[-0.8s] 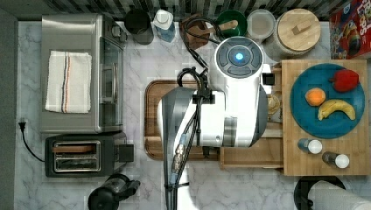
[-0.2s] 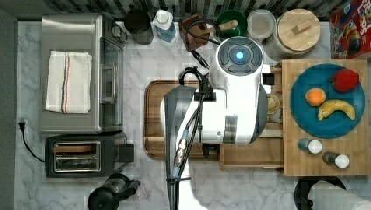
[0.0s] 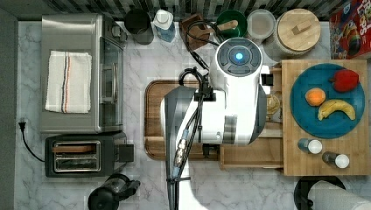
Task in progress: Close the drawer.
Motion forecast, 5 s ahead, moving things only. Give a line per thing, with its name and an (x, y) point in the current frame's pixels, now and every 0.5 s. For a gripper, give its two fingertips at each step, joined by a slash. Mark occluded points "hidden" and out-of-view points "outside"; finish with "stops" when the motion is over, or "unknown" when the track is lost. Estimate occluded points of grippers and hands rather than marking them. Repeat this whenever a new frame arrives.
wooden drawer with black handle: (256, 118) (256, 118) (256, 118) (256, 118) (256, 118) (256, 118) (258, 118) (264, 118) (281, 118) (300, 118) (312, 118)
bag of potato chips: (260, 106) (260, 106) (260, 106) (260, 106) (260, 106) (260, 106) (263, 106) (269, 106) hidden hidden hidden
pale wooden stick: (271, 133) (271, 133) (271, 133) (271, 133) (271, 133) (271, 133) (274, 133) (280, 133) hidden hidden hidden
gripper: (225, 101)/(218, 95) (216, 113)/(197, 97) (195, 121)/(180, 111) (179, 116)/(174, 114) (177, 115)/(172, 114) (189, 125)/(184, 125) (203, 128)/(198, 128) (212, 128)/(207, 128) (221, 126)/(217, 127) (246, 121)/(242, 121) (268, 118)/(263, 118)

